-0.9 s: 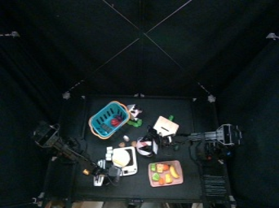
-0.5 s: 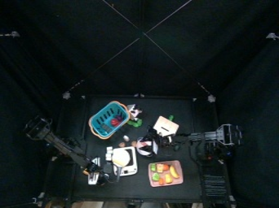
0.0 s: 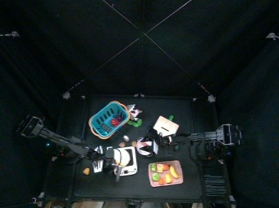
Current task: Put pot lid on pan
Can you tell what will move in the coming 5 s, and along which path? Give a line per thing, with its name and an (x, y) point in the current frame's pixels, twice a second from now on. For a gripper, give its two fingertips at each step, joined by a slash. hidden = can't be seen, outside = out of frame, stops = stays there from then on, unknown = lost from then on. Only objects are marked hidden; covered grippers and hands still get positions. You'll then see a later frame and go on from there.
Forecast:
robot's left gripper: (107, 161)/(107, 169) (113, 152)/(113, 160) (117, 152)/(118, 160) (119, 153)/(120, 160) (121, 152)/(122, 160) (121, 154)/(122, 162) stops

